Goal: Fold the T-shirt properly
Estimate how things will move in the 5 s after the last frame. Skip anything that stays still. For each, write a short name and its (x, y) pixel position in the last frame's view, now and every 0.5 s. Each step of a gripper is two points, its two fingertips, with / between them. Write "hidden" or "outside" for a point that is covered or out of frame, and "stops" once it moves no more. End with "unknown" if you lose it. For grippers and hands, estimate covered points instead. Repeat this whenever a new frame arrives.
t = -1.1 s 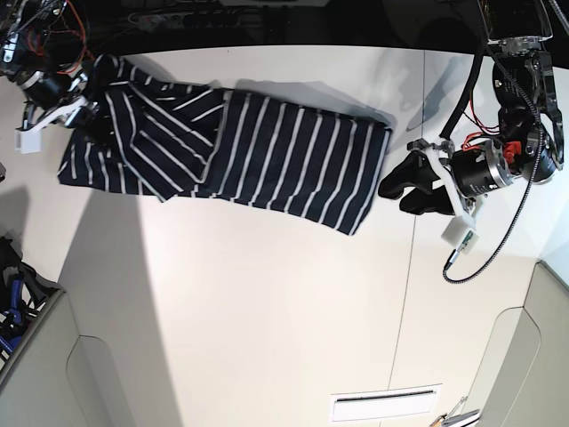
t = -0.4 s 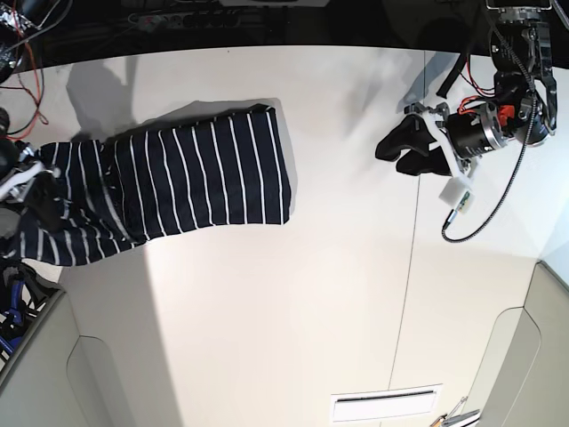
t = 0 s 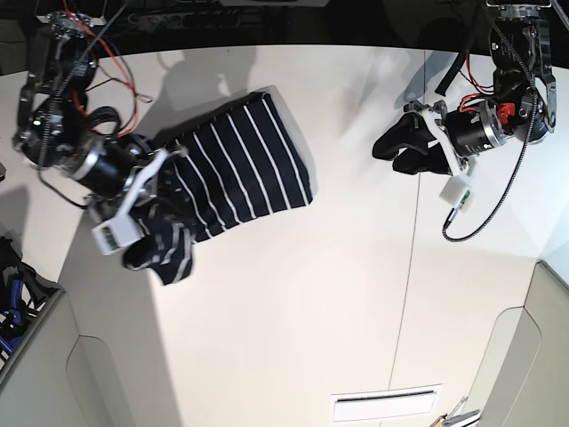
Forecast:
navy T-shirt with white stripes: (222, 178) (233, 177) (236, 177) (236, 177) (244, 175) (257, 172) (271, 168) (272, 168) (272, 168) (273, 171) (277, 182)
robot's left gripper: (396, 166)/(375, 150) (396, 166)/(375, 150) (363, 168)/(359, 164) (302, 149)/(300, 147) (283, 122)/(282, 120) (309, 178)/(307, 177) (327, 202)/(325, 201) (336, 208)/(334, 207) (336, 142)/(334, 140) (329, 159)/(327, 158) (326, 205)/(324, 204)
robot's right gripper: (182, 220)/(180, 221) (320, 136)/(300, 164) (238, 225)/(237, 225) (192, 276)/(191, 276) (201, 267)/(201, 267) (210, 244)/(209, 244) (216, 202)/(215, 202) (180, 211)/(179, 211) (163, 225)/(163, 225) (190, 206)/(189, 206) (196, 193)/(196, 193)

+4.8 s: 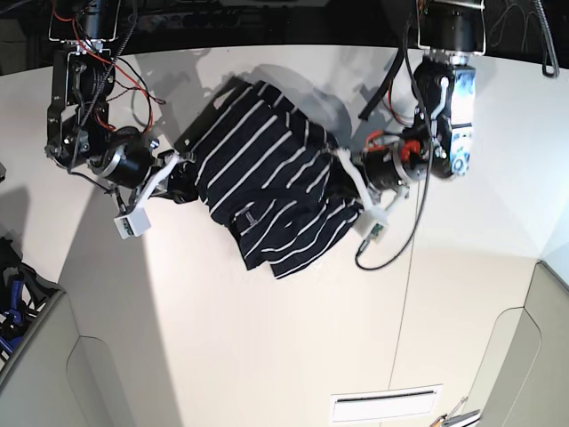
navy T-shirt with white stripes: (274, 178) (284, 189) (298, 197) (306, 196) stops
robot's left gripper: (322, 188)/(320, 187) (332, 227)/(331, 226) (334, 238)/(332, 237) (333, 247)/(332, 246) (344, 269)/(343, 268) (396, 219)/(394, 217) (447, 118)/(445, 116) outside outside outside outside
robot's right gripper: (195, 200)/(195, 200) (209, 178)/(208, 178) (254, 169)/(254, 169) (269, 142)/(268, 142) (252, 156)/(252, 156) (187, 141)/(187, 141) (168, 63)/(167, 63) outside outside outside outside

